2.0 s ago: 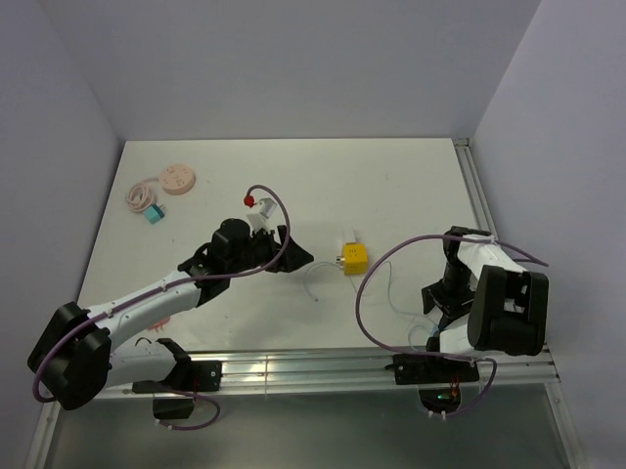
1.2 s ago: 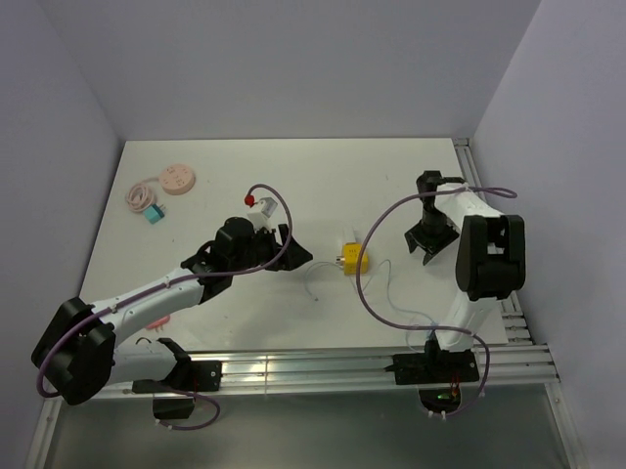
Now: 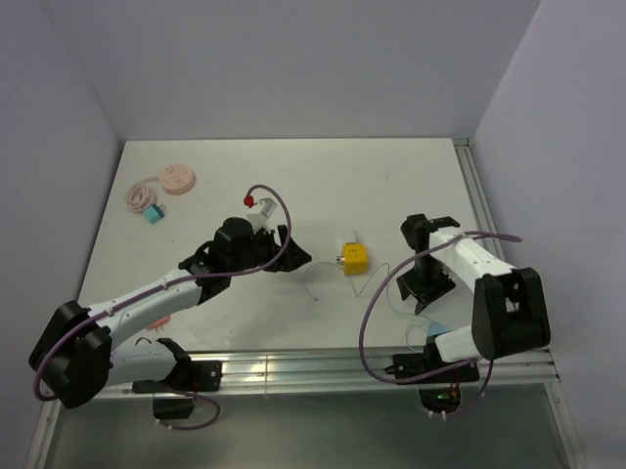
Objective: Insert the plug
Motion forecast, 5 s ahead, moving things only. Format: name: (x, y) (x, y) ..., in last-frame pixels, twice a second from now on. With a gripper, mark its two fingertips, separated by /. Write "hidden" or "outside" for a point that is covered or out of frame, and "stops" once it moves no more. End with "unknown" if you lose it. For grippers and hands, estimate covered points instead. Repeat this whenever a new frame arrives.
light blue charger plug with cable: (437, 331) (437, 331) (437, 331) (435, 319) (417, 302) (377, 293) (373, 276) (369, 269) (361, 276) (371, 272) (353, 278)
robot's left gripper: (293, 255)/(310, 257) (293, 256)/(310, 257) (294, 256)/(311, 258) (294, 256)/(311, 258) (300, 252)/(308, 254) (314, 233)/(326, 244) (324, 212)/(340, 238) (346, 210)/(361, 243) (352, 218)/(364, 254) (357, 229)/(368, 266) (389, 235)/(390, 236)
robot's right gripper: (406, 300)/(418, 314) (409, 308)/(422, 321) (416, 307)/(429, 322) (418, 320)/(418, 321) (400, 254)/(400, 254) (392, 245)/(392, 245) (386, 241)/(386, 241) (387, 228)/(387, 228) (387, 221)/(387, 221) (386, 220)/(386, 220) (382, 227)/(382, 227)

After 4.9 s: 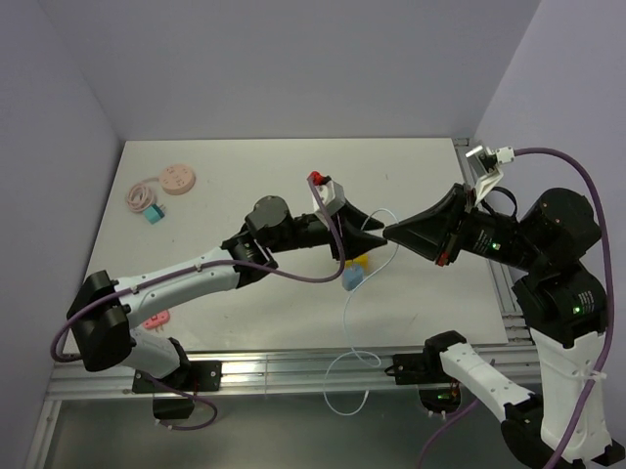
light blue charger plug with cable: (353, 278) (353, 282) (355, 271) (359, 250) (363, 242) (368, 245) (364, 251) stops
robot's left gripper: (384, 226)/(387, 240) (388, 244)/(388, 244) (385, 227)/(385, 227) (384, 212)/(384, 212) (387, 199)/(387, 199) (390, 209)/(390, 209) (391, 219)/(391, 219) (391, 222)/(391, 222) (392, 221)/(392, 221) (392, 221)/(392, 221) (365, 208)/(385, 210)
robot's right gripper: (382, 226)/(382, 226) (393, 223)/(414, 218) (396, 256)/(409, 254) (383, 257)/(392, 252) (355, 246)/(371, 231) (353, 255)/(370, 234) (351, 262)/(367, 241) (350, 263)/(367, 242) (354, 263)/(369, 244) (353, 262)/(366, 247) (351, 261)/(363, 248)

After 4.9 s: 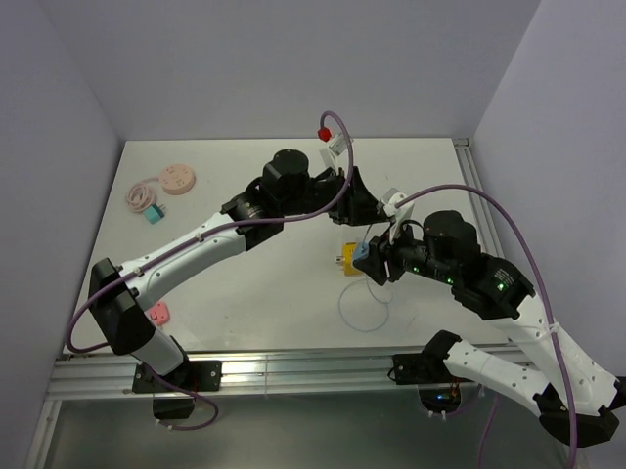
yellow cube socket: (354, 258) (354, 258) (354, 258) (354, 258) (354, 258) (355, 260) (354, 261) hidden hidden (341, 256) (343, 255)
robot's left gripper: (379, 214)/(393, 216) (302, 188)/(327, 185) (286, 232)/(306, 230) (288, 242)/(305, 239) (313, 259)/(316, 258) (319, 264)/(322, 263) (329, 264)/(331, 263) (333, 269)/(335, 268) (331, 267)/(333, 266) (324, 261)/(327, 260) (322, 252)/(325, 251)
robot's right gripper: (352, 262)/(364, 248) (355, 247)/(371, 244) (360, 234)/(376, 236) (350, 240)/(366, 242) (348, 244)/(364, 246) (348, 243)/(364, 244) (346, 248)/(362, 250) (342, 254)/(358, 257) (335, 251)/(351, 253) (335, 250)/(351, 251) (336, 245)/(352, 245)

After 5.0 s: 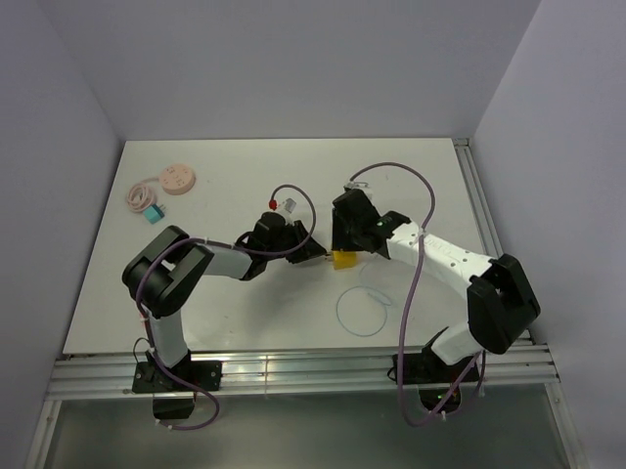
light blue charger plug with cable: hidden hidden hidden hidden hidden (332, 238) (332, 238) hidden hidden (339, 201) hidden
robot's left gripper: (322, 252)/(325, 251) (324, 252)/(328, 251) (324, 250)/(327, 249) (322, 247)/(325, 246) (307, 254)/(324, 247) (280, 245)/(302, 239) (244, 249)/(272, 239) (229, 250)/(258, 236) (217, 245)/(245, 228) (204, 245)/(229, 224) (162, 244)/(181, 216)
robot's right gripper: (336, 244)/(352, 244) (336, 246)/(352, 246) (331, 244)/(347, 244) (328, 243)/(343, 244) (324, 241)/(339, 242) (327, 260)/(351, 259) (332, 286)/(351, 283) (303, 276)/(321, 272) (316, 255)/(336, 254) (334, 231)/(354, 234) (291, 264)/(311, 257)

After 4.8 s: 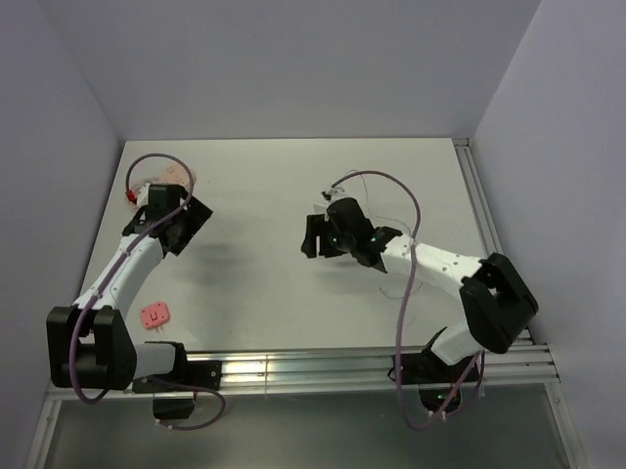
teal plug adapter: hidden hidden (154, 215) (154, 216) (168, 213) (215, 207) (279, 208) (299, 227) (311, 233) (316, 236) (321, 236)
robot's left gripper: (186, 241)/(208, 215) (141, 217)/(162, 191) (145, 224)/(167, 205) (143, 225)/(163, 207) (153, 223)/(169, 210) (215, 199)/(229, 188) (278, 206)/(283, 217) (301, 219)/(306, 242) (312, 222)/(318, 244) (315, 222)/(321, 245) (305, 217)/(318, 247)
robot's right gripper: (302, 248)/(323, 246) (295, 276)/(314, 267) (300, 280)/(319, 271) (303, 279)/(322, 270) (305, 278)/(324, 270) (296, 266)/(314, 259) (312, 230)/(321, 235) (317, 210)/(317, 227) (308, 221)/(307, 237) (303, 227)/(303, 239) (304, 230)/(307, 237)

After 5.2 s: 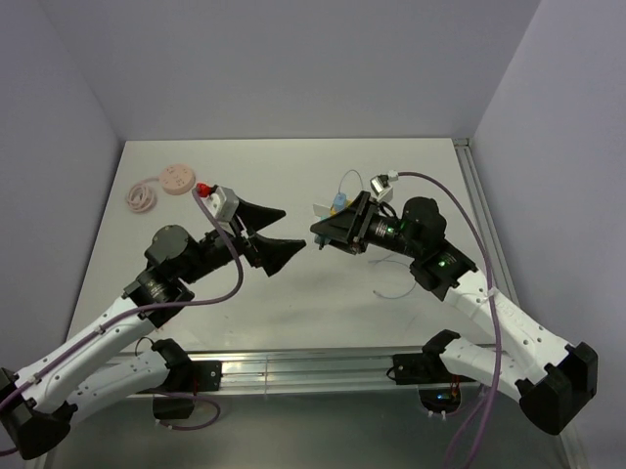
teal plug adapter: (323, 236) (333, 227) (335, 226) (329, 225) (303, 222) (307, 243) (309, 245) (309, 243) (308, 240) (306, 240) (318, 237)
robot's left gripper: (285, 212)/(305, 239) (316, 226)/(344, 254) (321, 215)/(344, 233) (332, 216)/(343, 224) (291, 219)/(299, 228) (304, 241)/(310, 252) (307, 242)/(312, 253) (305, 237)/(310, 249) (305, 235)/(311, 246) (305, 234)/(310, 246) (239, 189)/(272, 198)
robot's right gripper: (312, 226)/(317, 234) (326, 210)/(331, 223) (325, 213)/(330, 227) (324, 212)/(329, 226) (331, 223)/(341, 230) (321, 229)/(323, 237) (317, 236)/(320, 246) (315, 236)/(315, 249) (312, 236)/(309, 251) (310, 238)/(308, 247) (318, 237)/(326, 241)

